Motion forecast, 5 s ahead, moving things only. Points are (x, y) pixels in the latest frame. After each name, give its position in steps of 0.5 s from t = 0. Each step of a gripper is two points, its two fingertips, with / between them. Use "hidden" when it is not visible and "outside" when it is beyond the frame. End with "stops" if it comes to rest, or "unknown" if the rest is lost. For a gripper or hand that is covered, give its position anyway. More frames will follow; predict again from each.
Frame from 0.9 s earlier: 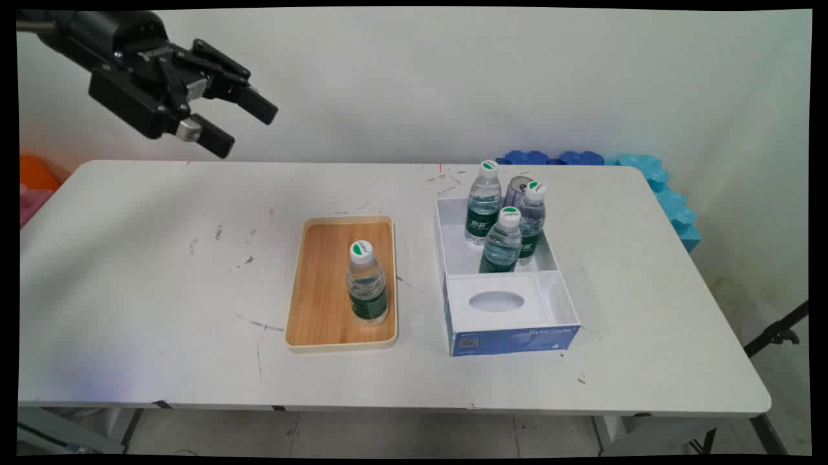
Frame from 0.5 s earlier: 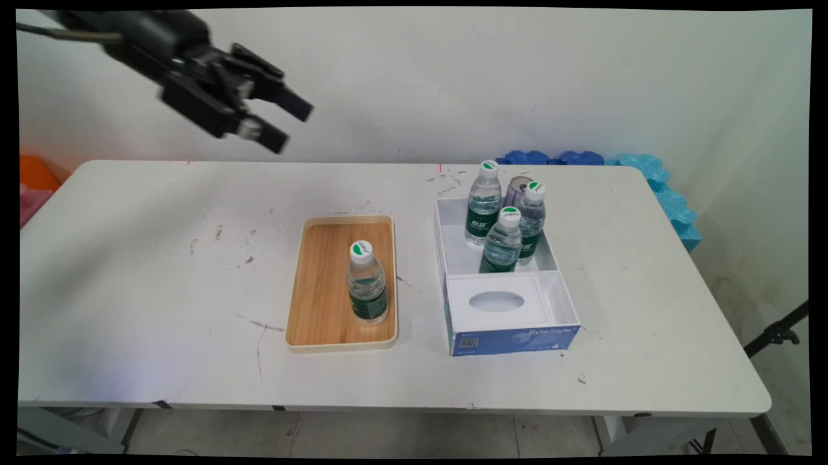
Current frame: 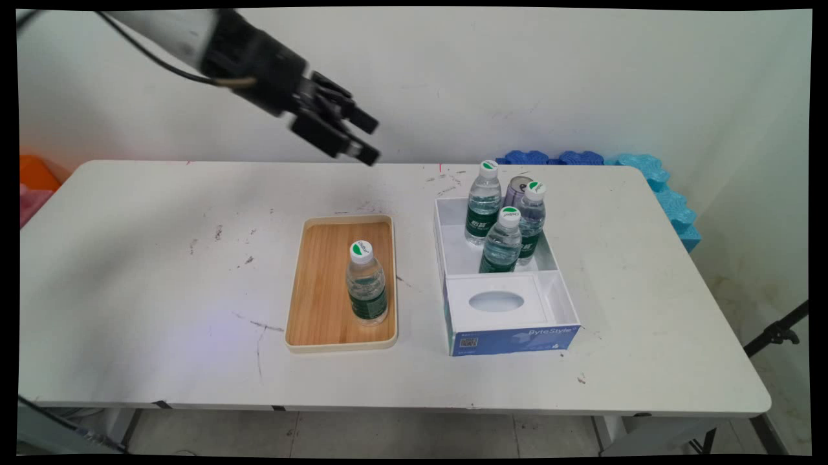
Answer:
clear water bottle with green label: (484, 207) (484, 207) (484, 207) (484, 207) (484, 207) (484, 204) (482, 193) (470, 164) (422, 161) (379, 194) (372, 222)
black two-finger gripper: (374, 159)/(374, 127) (425, 175)/(414, 144) (455, 192)/(441, 161) (477, 204)/(463, 173) (488, 216)/(475, 185) (492, 214)/(480, 189) (490, 202)/(480, 180) (473, 172)/(466, 152) (423, 170)/(420, 149) (378, 207)/(380, 183) (372, 235)/(373, 210)

